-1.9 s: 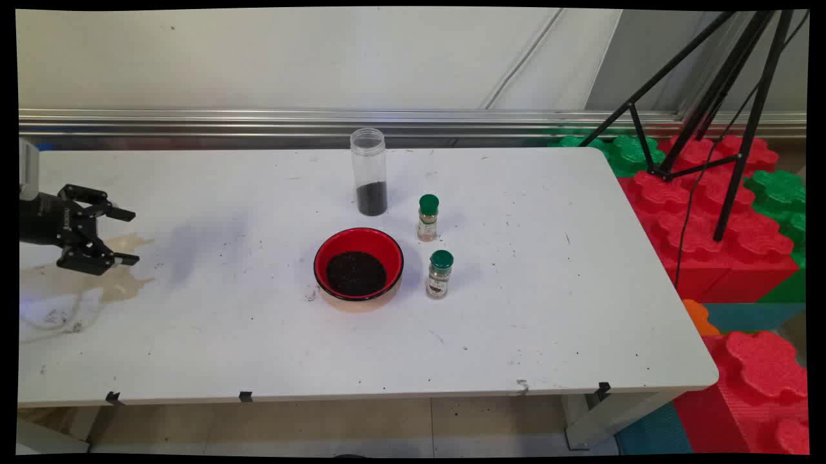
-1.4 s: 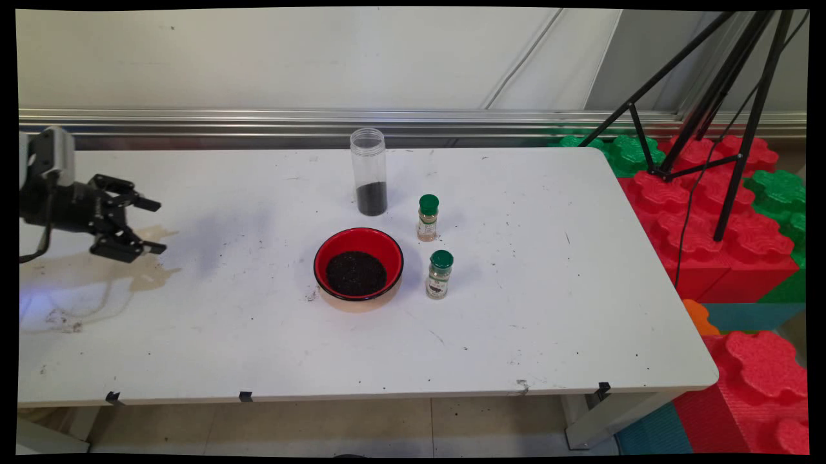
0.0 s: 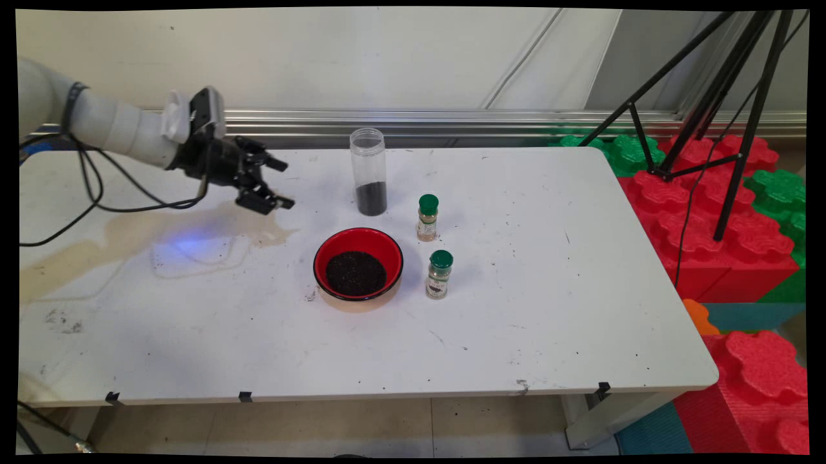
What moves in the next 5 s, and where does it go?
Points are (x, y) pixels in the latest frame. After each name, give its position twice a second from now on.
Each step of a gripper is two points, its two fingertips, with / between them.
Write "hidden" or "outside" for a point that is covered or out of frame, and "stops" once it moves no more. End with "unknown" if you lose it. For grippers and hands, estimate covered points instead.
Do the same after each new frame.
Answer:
black two-finger gripper: (287, 166)/(293, 204) (320, 153)/(328, 188) (342, 151)/(348, 184) (353, 158)/(356, 188) (356, 165)/(358, 194) (360, 167)/(361, 196) (365, 167)/(366, 195) (375, 171)/(371, 189) (377, 170)/(372, 188) (376, 165)/(373, 186) (371, 165)/(369, 191)

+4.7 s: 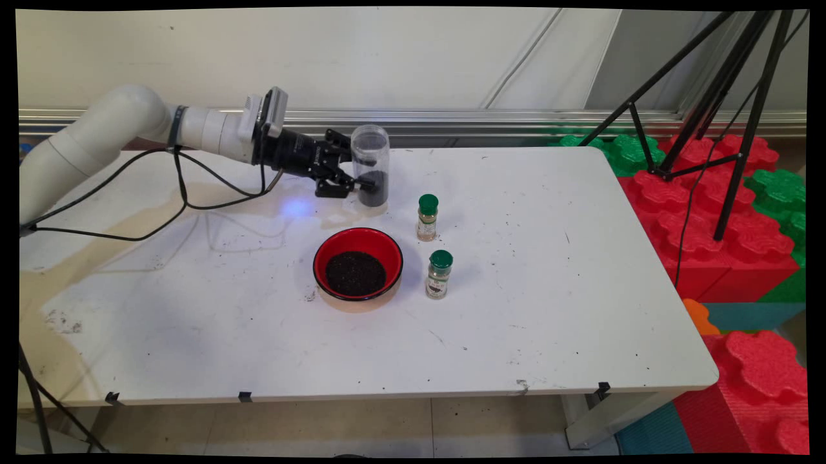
clear plastic jar with dark grains: (370, 166) (364, 177) (359, 185) (357, 191) (356, 196) (356, 197) (358, 194) (362, 189) (367, 187) (372, 186) (377, 186)
black two-finger gripper: (376, 162)/(373, 186) (368, 168)/(366, 196) (363, 173)/(360, 202) (365, 177)/(358, 202) (367, 181)/(356, 202) (369, 182)/(355, 200) (371, 180)/(357, 196) (375, 176)/(361, 190) (379, 174)/(366, 186) (384, 173)/(370, 183) (388, 172)/(375, 180)

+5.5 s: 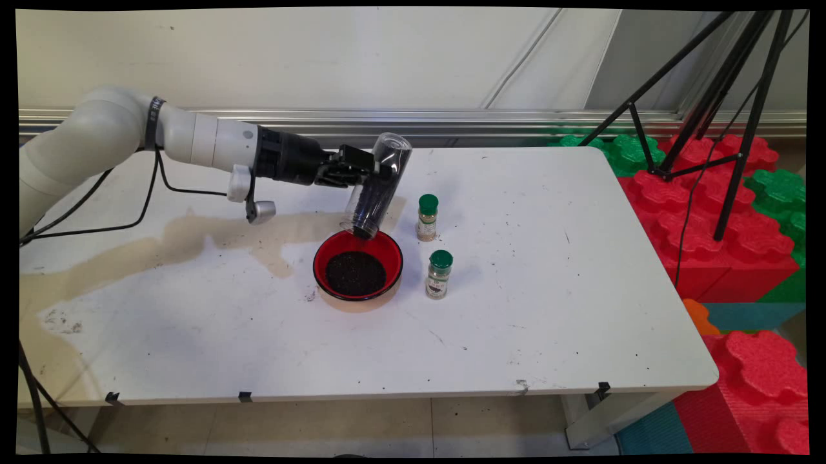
clear plastic jar with dark grains: (379, 186) (379, 187) (379, 187) (377, 187) (373, 188) (369, 188) (364, 189) (360, 180) (355, 162) (349, 140) (338, 125)
black two-finger gripper: (390, 173)/(378, 180) (391, 175)/(381, 180) (390, 177)/(380, 181) (388, 178)/(377, 182) (384, 176)/(372, 183) (380, 174)/(367, 187) (376, 169)/(361, 191) (372, 157)/(357, 186) (364, 141)/(353, 173) (354, 126)/(350, 158) (342, 119)/(342, 149)

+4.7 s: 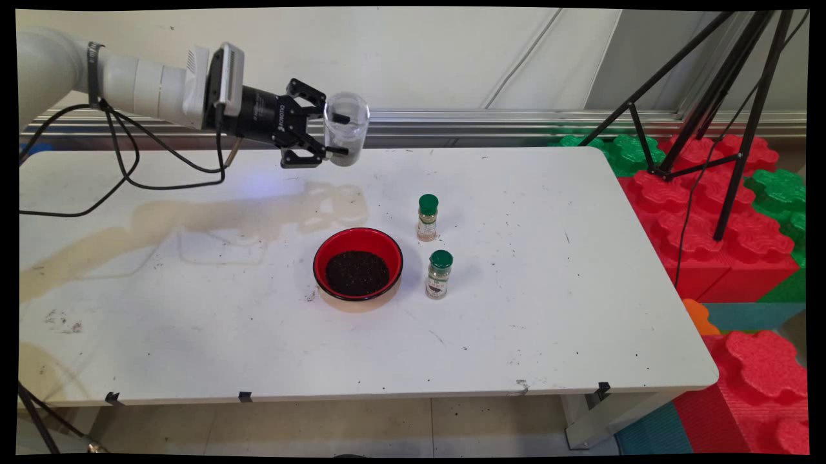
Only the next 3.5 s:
clear plastic jar with dark grains: (346, 129) (331, 122) (315, 126) (296, 146) (278, 168) (263, 203) (254, 232) (251, 254)
black two-finger gripper: (350, 120)/(348, 152) (334, 118)/(337, 146) (318, 126)/(323, 151) (300, 146)/(303, 169) (283, 168)/(285, 190) (269, 202)/(268, 226) (260, 230)/(258, 257) (258, 249)/(254, 276)

